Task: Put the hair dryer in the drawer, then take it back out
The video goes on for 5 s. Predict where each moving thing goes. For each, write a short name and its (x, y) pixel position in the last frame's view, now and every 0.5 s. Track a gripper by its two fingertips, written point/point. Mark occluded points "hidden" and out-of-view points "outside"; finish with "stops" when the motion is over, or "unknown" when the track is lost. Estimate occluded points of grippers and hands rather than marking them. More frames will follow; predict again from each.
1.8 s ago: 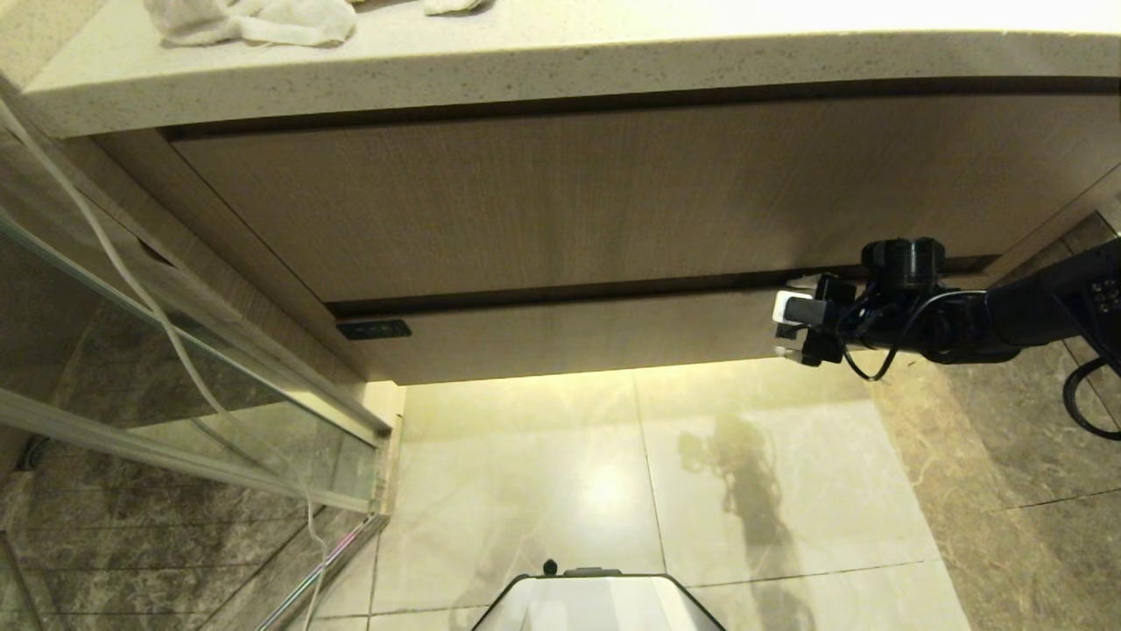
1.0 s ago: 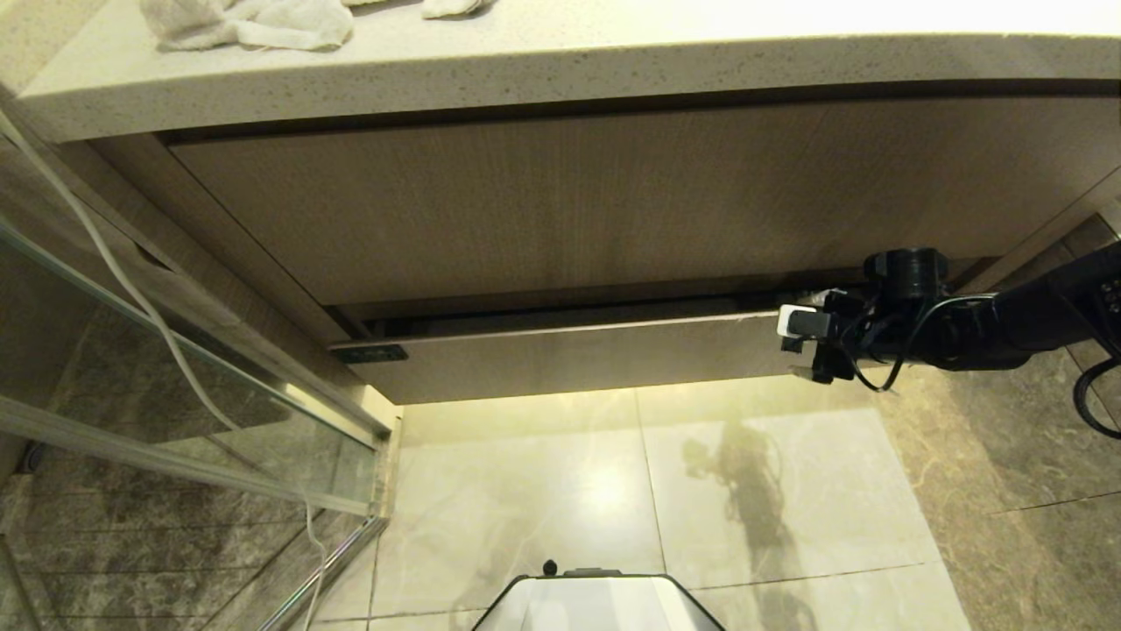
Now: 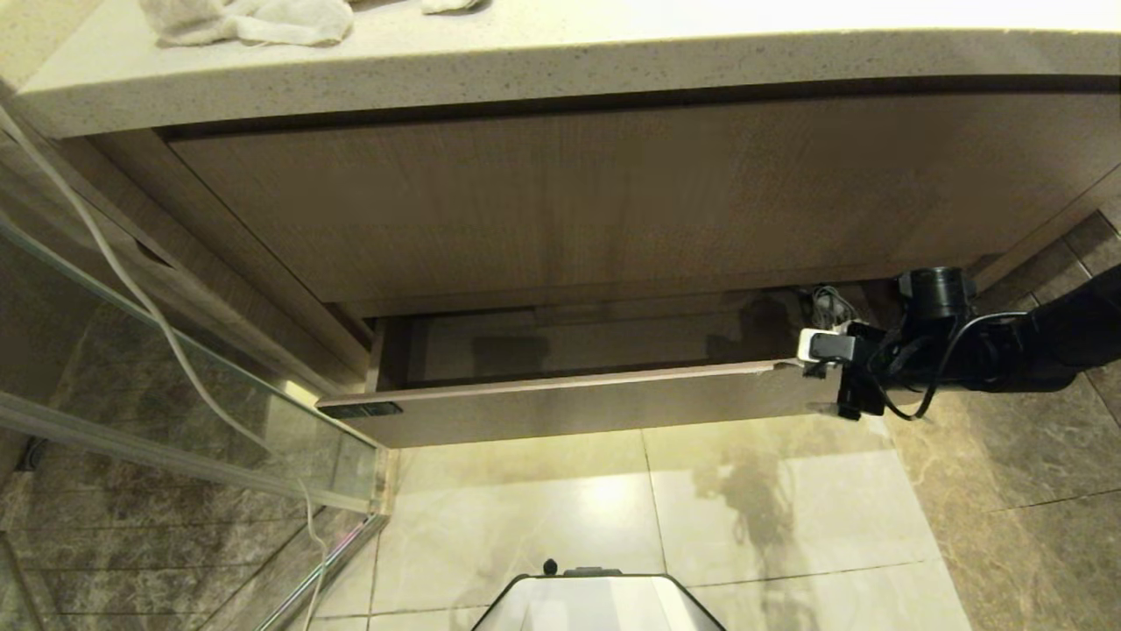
wooden drawer: (652, 356) (652, 359) (656, 369) (662, 384) (668, 403) (675, 428) (678, 436) stops
white hair dryer: (813, 291) (815, 295) (818, 306) (823, 323) (833, 342) (843, 365) (846, 374) stops
robot's right gripper: (806, 419)/(814, 351) (820, 432)/(832, 361) (846, 448)/(877, 380) (910, 454)/(930, 427) (986, 434)/(987, 432) (983, 427)/(984, 426) (921, 401)/(939, 395) (887, 430)/(927, 416) (859, 434)/(899, 410) (840, 425)/(879, 397) (837, 432)/(877, 404)

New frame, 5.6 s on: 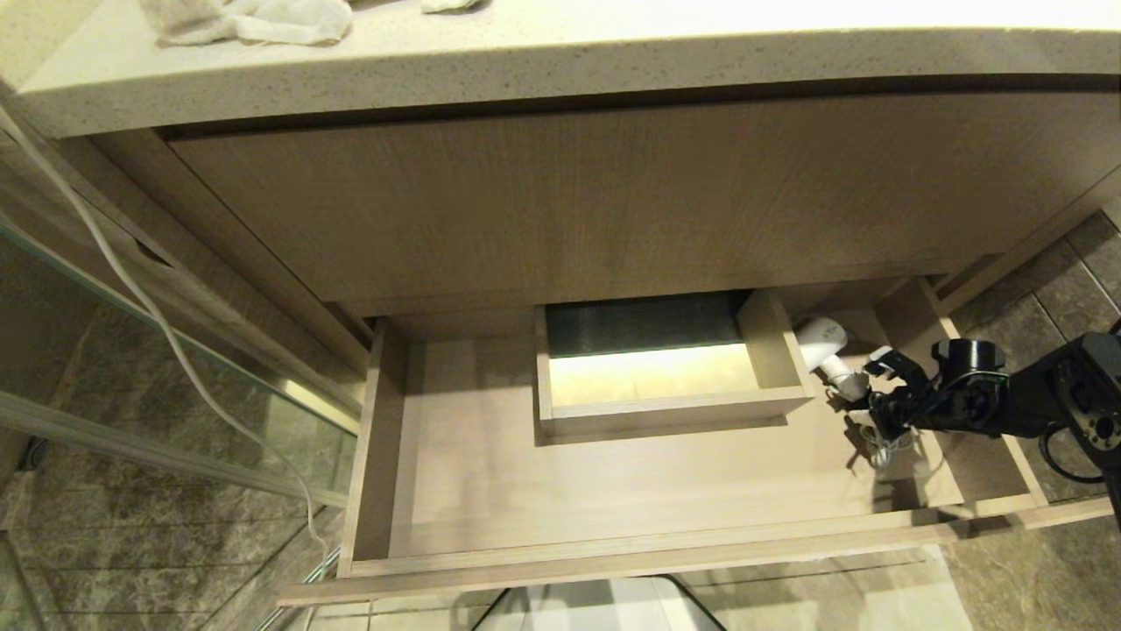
white hair dryer: (846, 377) (857, 372) (869, 368) (882, 363) (902, 356) (926, 346) (965, 326) (1005, 301) (1040, 283) (1062, 280) (1070, 281)
robot's right gripper: (849, 428)/(870, 413) (864, 415)/(884, 402) (891, 408)/(913, 395) (905, 396)/(927, 383) (925, 384)/(949, 369) (963, 387)/(990, 371) (1025, 392)/(1057, 373) (1093, 360)/outside outside outside outside

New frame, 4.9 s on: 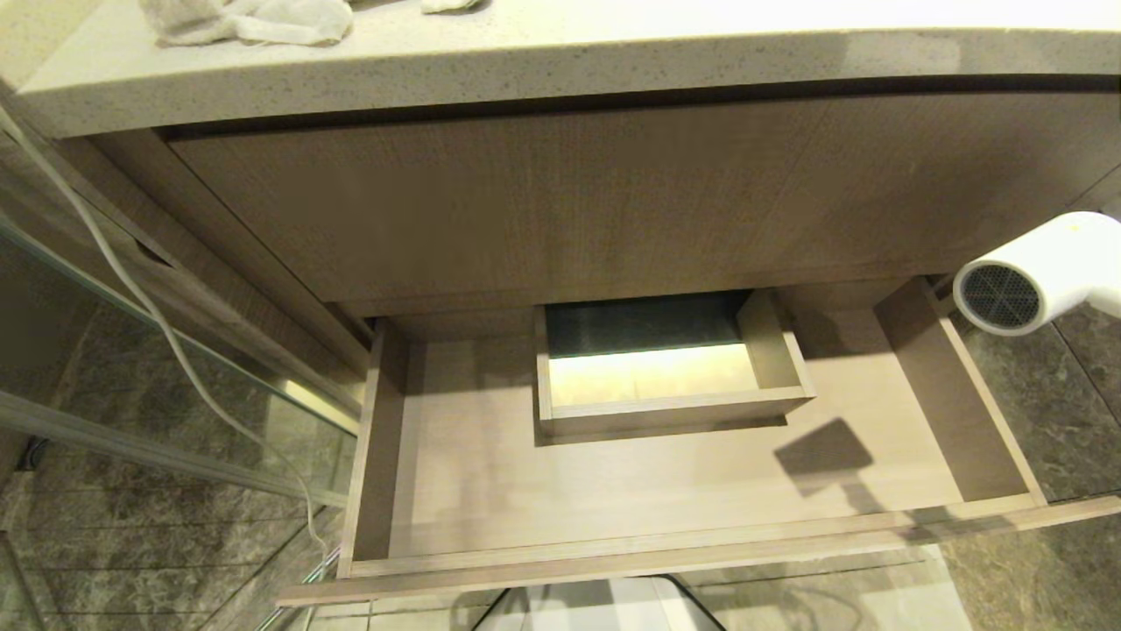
wooden drawer: (678, 436) (666, 441) (662, 454) (655, 462) (653, 465) (652, 475) (656, 500) (664, 536) (668, 563) stops
white hair dryer: (1068, 280) (1077, 287) (1070, 294) (1068, 292) (1068, 288) (1067, 285) (1068, 280) (1076, 272) (1079, 233) (1055, 218) (1025, 217)
robot's right gripper: outside outside outside outside outside outside outside outside outside outside (1092, 268)/outside

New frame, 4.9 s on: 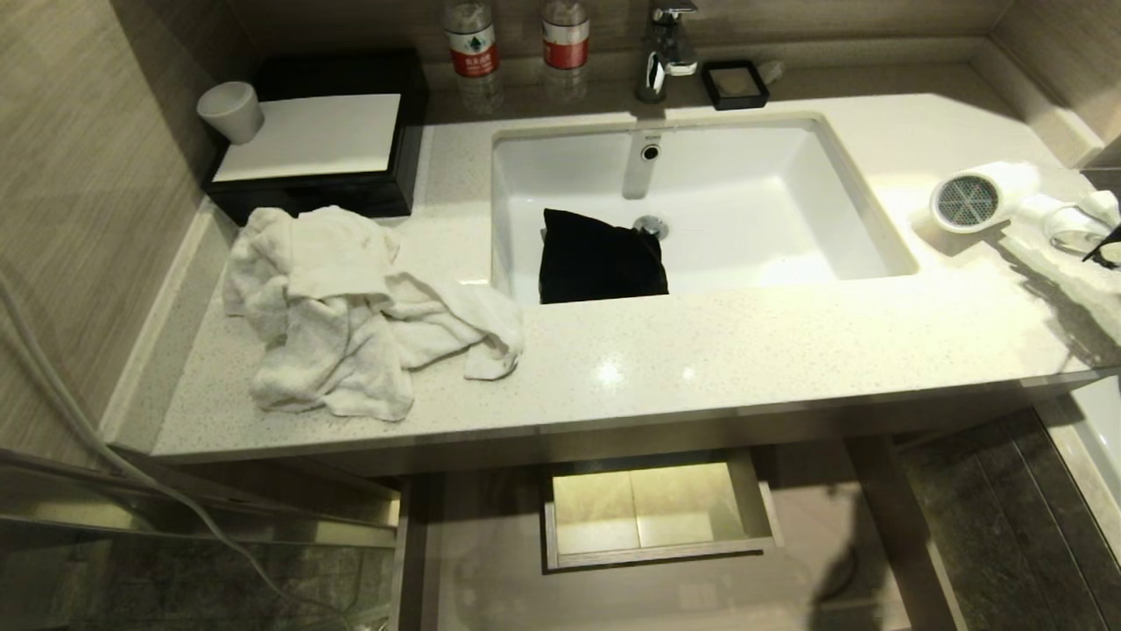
white hair dryer: (1026, 214) (1016, 234) (1014, 238) (1014, 238) (1010, 232) stops
robot's right gripper: (1101, 264)/outside (1079, 282)/(1112, 264) (1087, 299)/outside outside outside outside outside outside outside outside outside

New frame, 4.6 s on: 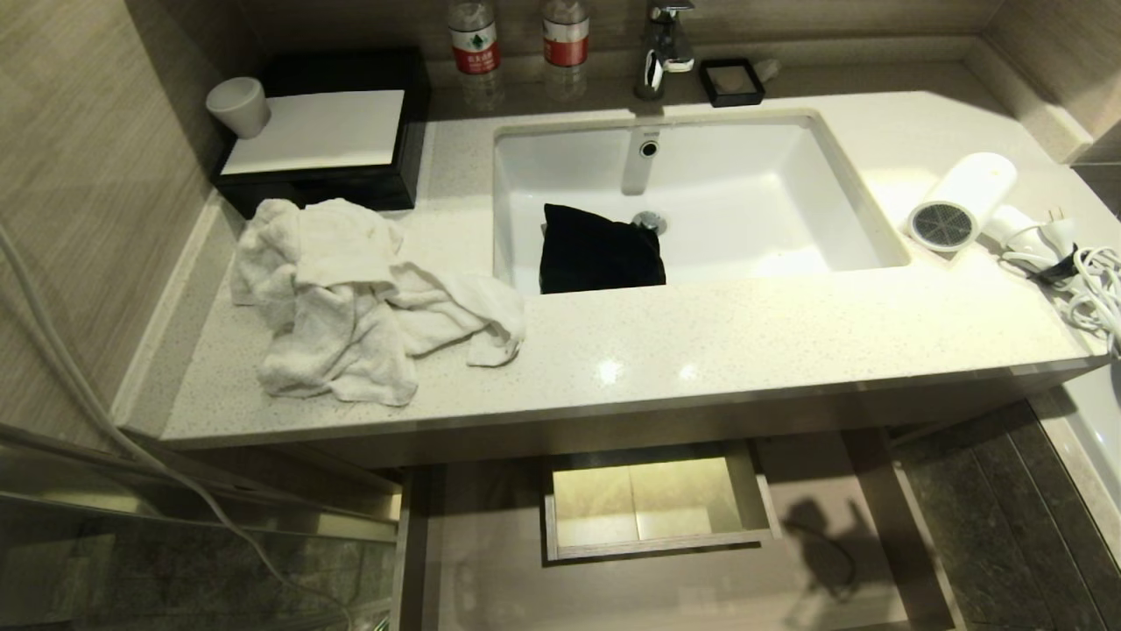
wooden drawer: (669, 563) (669, 563) (669, 563) (664, 541) (659, 515) (654, 489) (659, 482) (664, 480) (697, 483) (734, 488) (752, 491)
white hair dryer: (1005, 230) (1005, 230) (1005, 230) (988, 205) (967, 177) (948, 148) (965, 123) (990, 93) (1058, 55) (1118, 28) hidden

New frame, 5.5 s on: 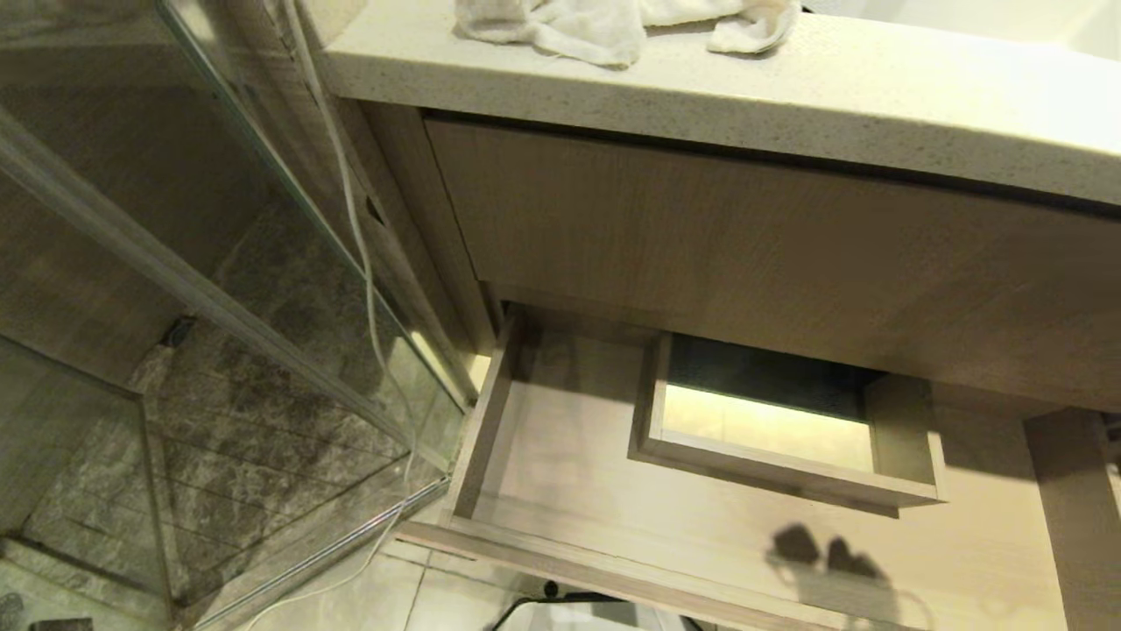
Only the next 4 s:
wooden drawer: (771, 494) (738, 483) (705, 471) stops
robot's right gripper: outside outside outside outside outside outside outside outside (1112, 616)/(1114, 615)

